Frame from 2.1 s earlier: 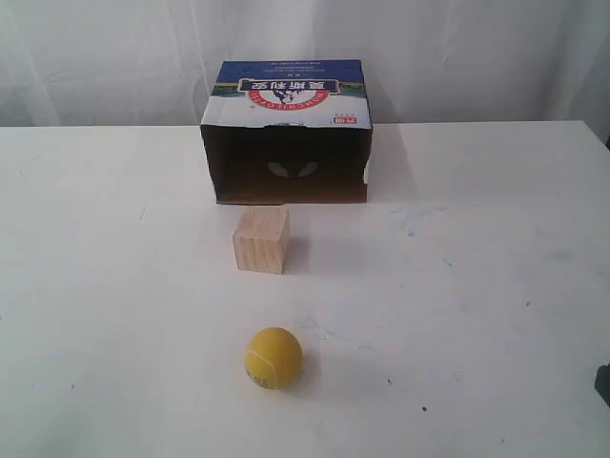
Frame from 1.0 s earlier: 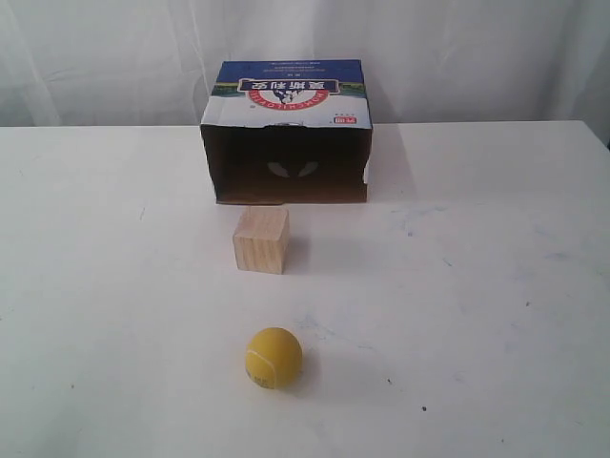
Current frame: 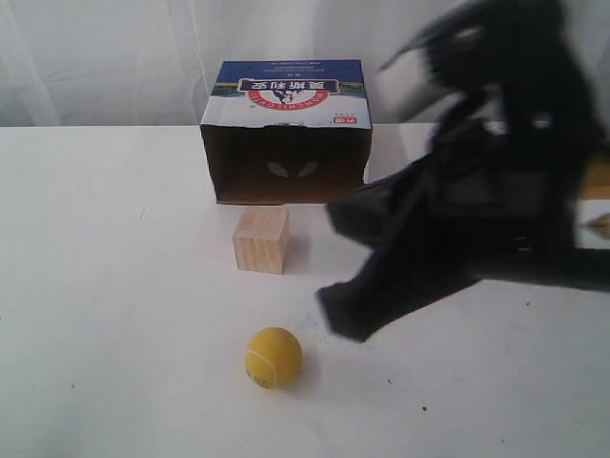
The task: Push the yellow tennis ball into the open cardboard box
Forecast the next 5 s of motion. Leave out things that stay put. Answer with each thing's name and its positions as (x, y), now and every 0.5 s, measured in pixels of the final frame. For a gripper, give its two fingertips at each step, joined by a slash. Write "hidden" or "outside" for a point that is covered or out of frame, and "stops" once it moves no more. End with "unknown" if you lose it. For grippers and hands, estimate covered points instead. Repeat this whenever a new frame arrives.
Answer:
yellow tennis ball: (274, 358) (274, 358) (274, 358) (277, 357) (293, 349) (324, 332) (347, 302) (346, 295) (363, 284) (366, 279) (350, 245)
robot's right gripper: (325, 218)/(325, 218) (201, 330)/(201, 330) (221, 350)/(221, 350) (242, 344)/(242, 344) (279, 328)/(279, 328) (331, 266)/(331, 266) (324, 283)/(324, 283) (328, 278)/(328, 278) (357, 253)/(357, 253) (372, 222)/(372, 222) (401, 306)/(401, 306)

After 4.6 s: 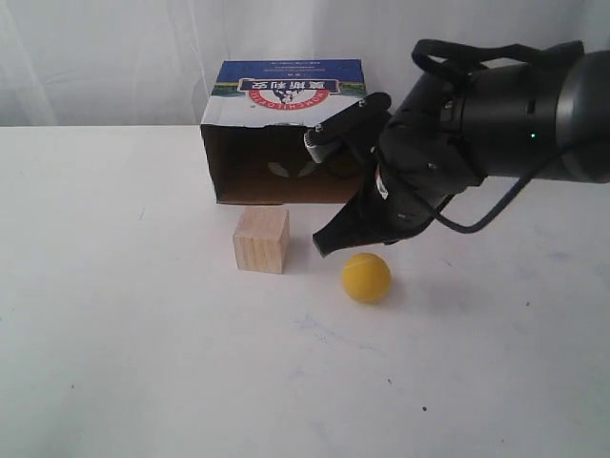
yellow tennis ball: (366, 278) (346, 237) (326, 196) (306, 155) (297, 156) (288, 157) (285, 157) (303, 152) (307, 154) (298, 155) (277, 150)
robot's right gripper: (374, 233)/(374, 233) (407, 311)/(407, 311) (369, 215)/(369, 215) (390, 154)/(390, 154) (434, 227)/(434, 227) (470, 258)/(470, 258) (530, 275)/(531, 275) (582, 284)/(582, 284) outside outside outside

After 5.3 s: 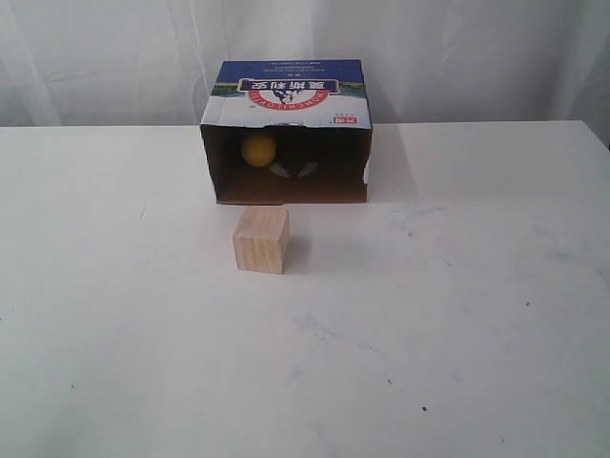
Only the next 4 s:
yellow tennis ball: (258, 149) (245, 146) (274, 135) (296, 132) (309, 134) (297, 138) (285, 143) (294, 143) (302, 142)

